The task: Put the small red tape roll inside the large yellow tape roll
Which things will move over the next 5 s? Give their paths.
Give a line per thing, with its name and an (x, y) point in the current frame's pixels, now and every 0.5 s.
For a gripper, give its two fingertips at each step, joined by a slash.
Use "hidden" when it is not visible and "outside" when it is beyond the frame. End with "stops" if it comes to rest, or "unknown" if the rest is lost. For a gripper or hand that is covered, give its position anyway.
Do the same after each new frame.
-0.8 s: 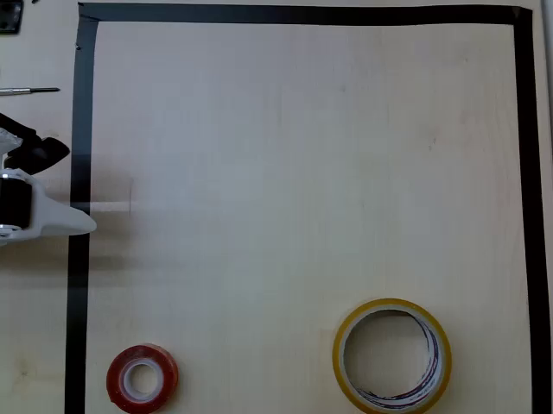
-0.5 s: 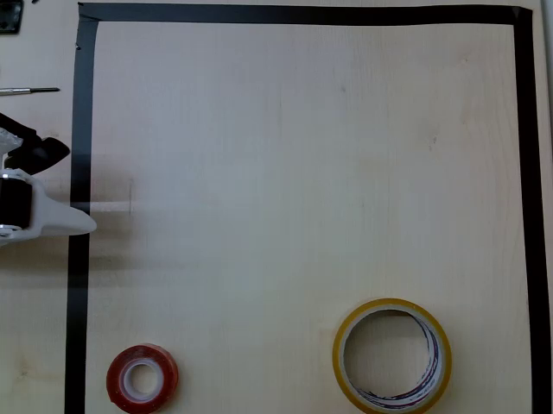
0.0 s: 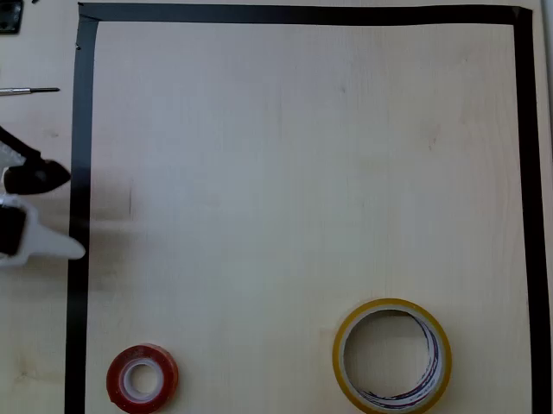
small red tape roll: (142, 379) (142, 379) (142, 379) (142, 379) (142, 379) (142, 379) (142, 379) (138, 373) (138, 371) (133, 360) (210, 333)
gripper: (82, 253)/(82, 253) (60, 308)/(60, 308) (85, 324)/(87, 325) (112, 329)/(134, 339) (113, 352)/(140, 367) (112, 358)/(139, 375) (116, 359)/(142, 374) (116, 361)/(127, 367) (118, 361)/(128, 367) (111, 348)/(122, 353) (177, 334)/(190, 337)

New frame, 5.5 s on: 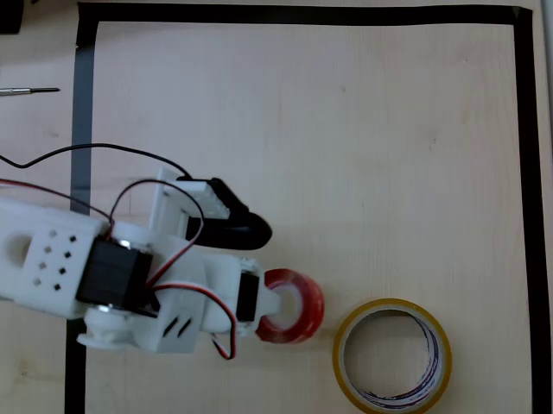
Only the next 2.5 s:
small red tape roll: (286, 306) (329, 329) (376, 347) (385, 363) (378, 360) (377, 359)
gripper: (255, 308)/(268, 309) (296, 331)/(309, 332) (348, 347)/(361, 348) (355, 369)/(370, 372) (338, 354)/(367, 358) (248, 269)/(276, 267)

